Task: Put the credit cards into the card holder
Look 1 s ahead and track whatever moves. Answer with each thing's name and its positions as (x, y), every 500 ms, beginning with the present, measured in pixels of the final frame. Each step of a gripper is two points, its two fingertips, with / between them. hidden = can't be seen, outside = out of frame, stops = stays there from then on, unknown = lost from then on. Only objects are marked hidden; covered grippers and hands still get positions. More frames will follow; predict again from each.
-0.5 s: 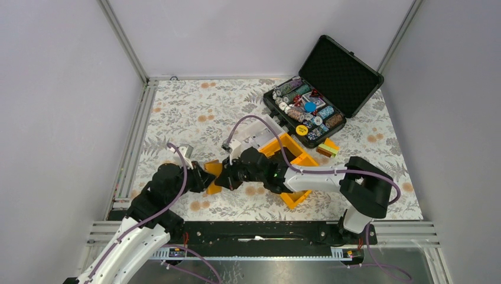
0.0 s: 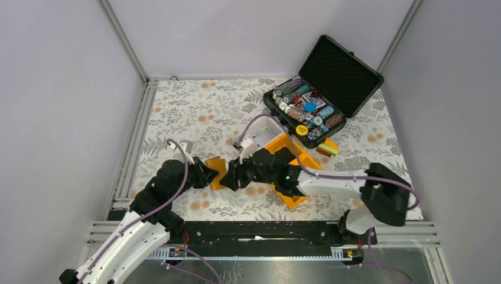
robot's left gripper: (216, 172)/(217, 171) (216, 167)/(229, 164) (189, 152)/(207, 141)
robot's right gripper: (220, 181)/(226, 175) (260, 157)/(278, 152) (292, 145)/(313, 146)

